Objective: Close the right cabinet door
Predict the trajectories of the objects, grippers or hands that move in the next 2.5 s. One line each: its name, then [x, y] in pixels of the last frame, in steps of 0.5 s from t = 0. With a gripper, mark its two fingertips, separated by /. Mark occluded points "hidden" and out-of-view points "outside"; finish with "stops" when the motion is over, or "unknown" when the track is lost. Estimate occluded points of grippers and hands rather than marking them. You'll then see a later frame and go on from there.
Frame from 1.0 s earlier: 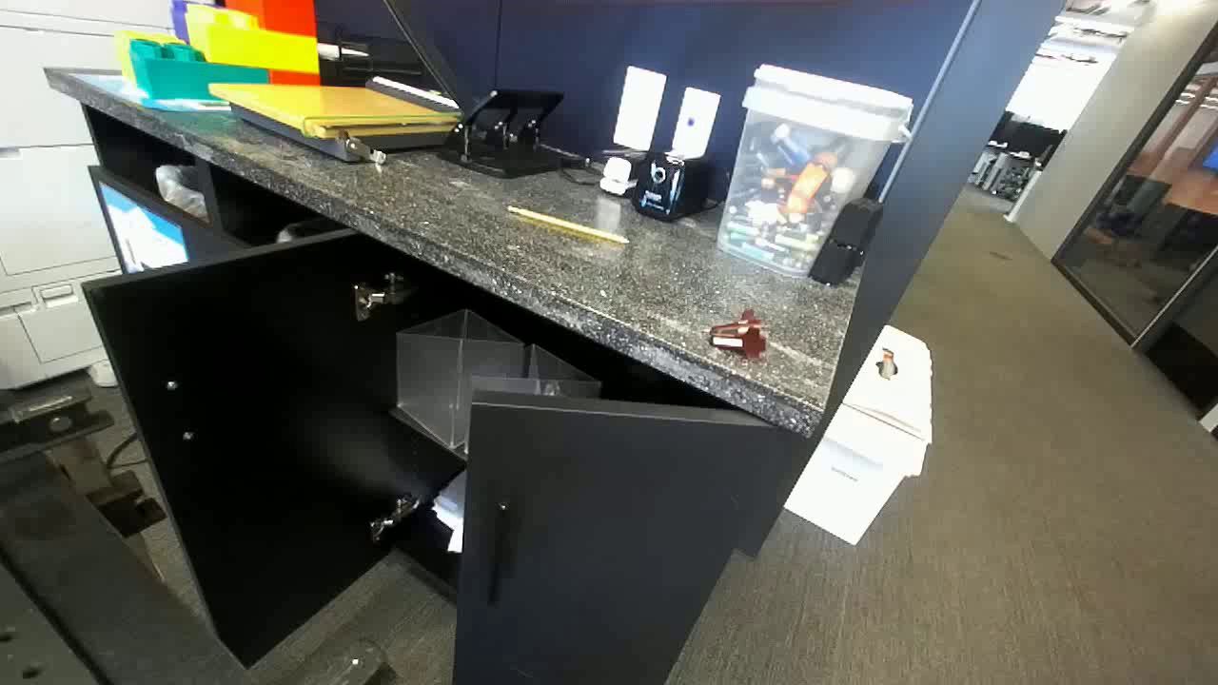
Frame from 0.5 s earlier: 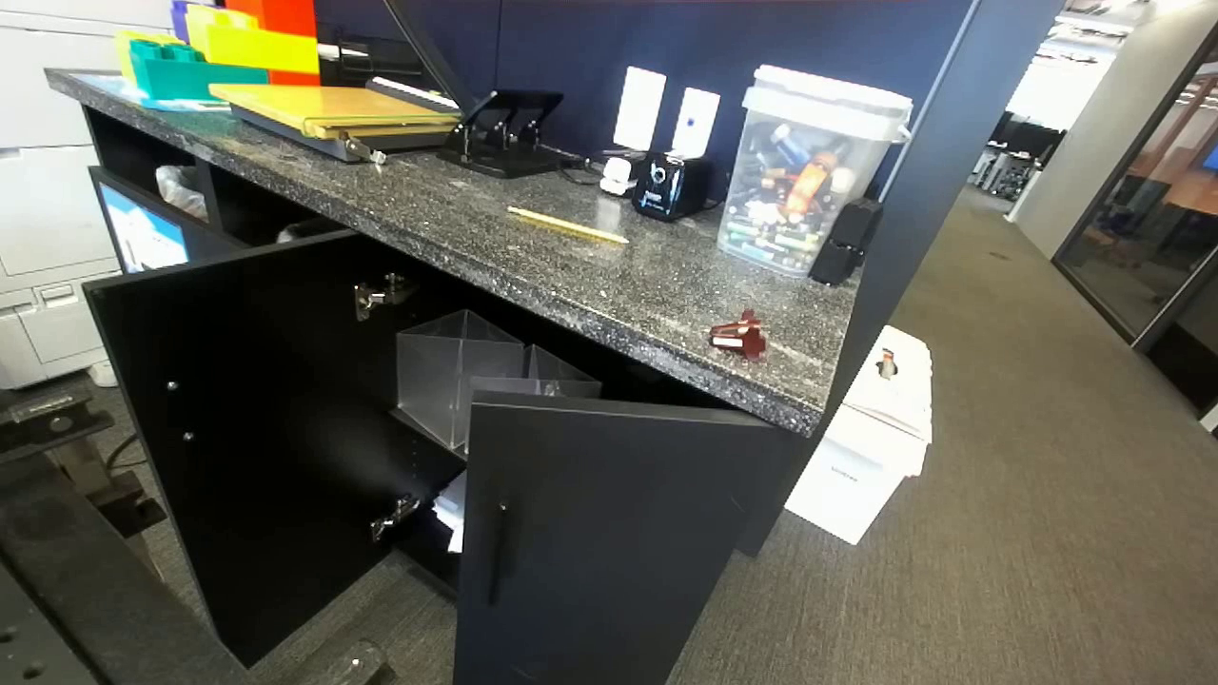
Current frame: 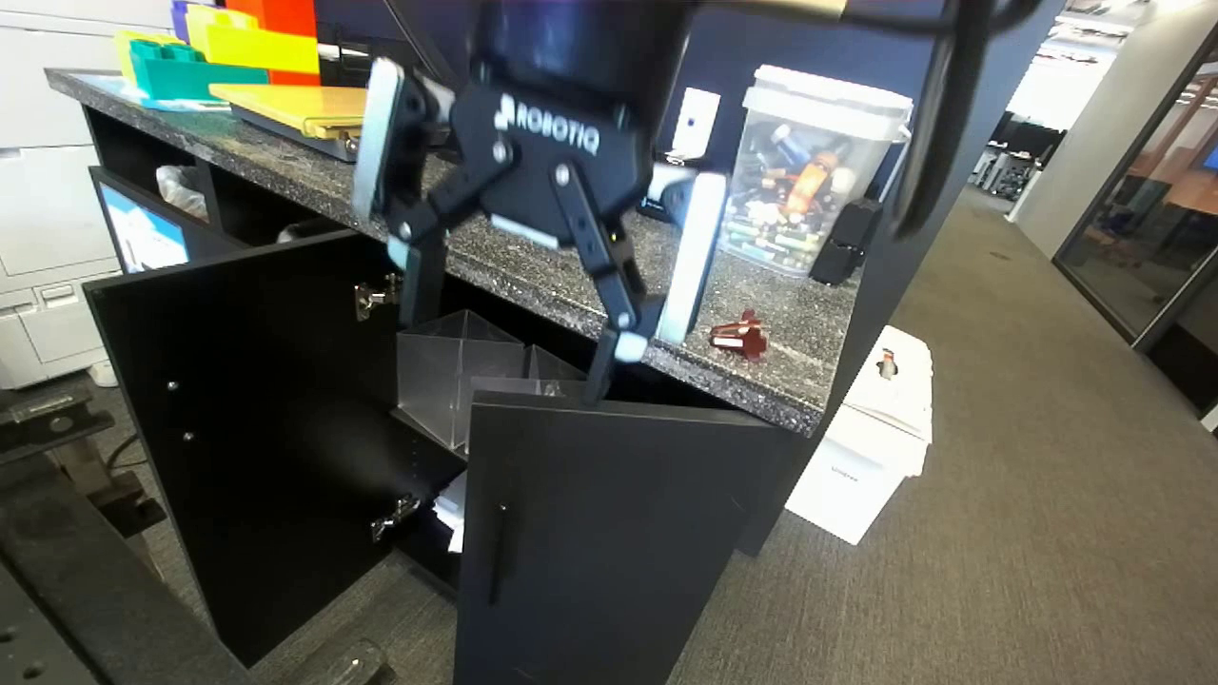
black cabinet door: [599, 542] [599, 542] [599, 542] [606, 539] [617, 534] [627, 529]
robot gripper: [415, 331]/[592, 403] [485, 507]/[624, 545] [509, 507]/[624, 532] [521, 473]/[624, 495] [532, 447]/[631, 467] [544, 420]/[637, 439]

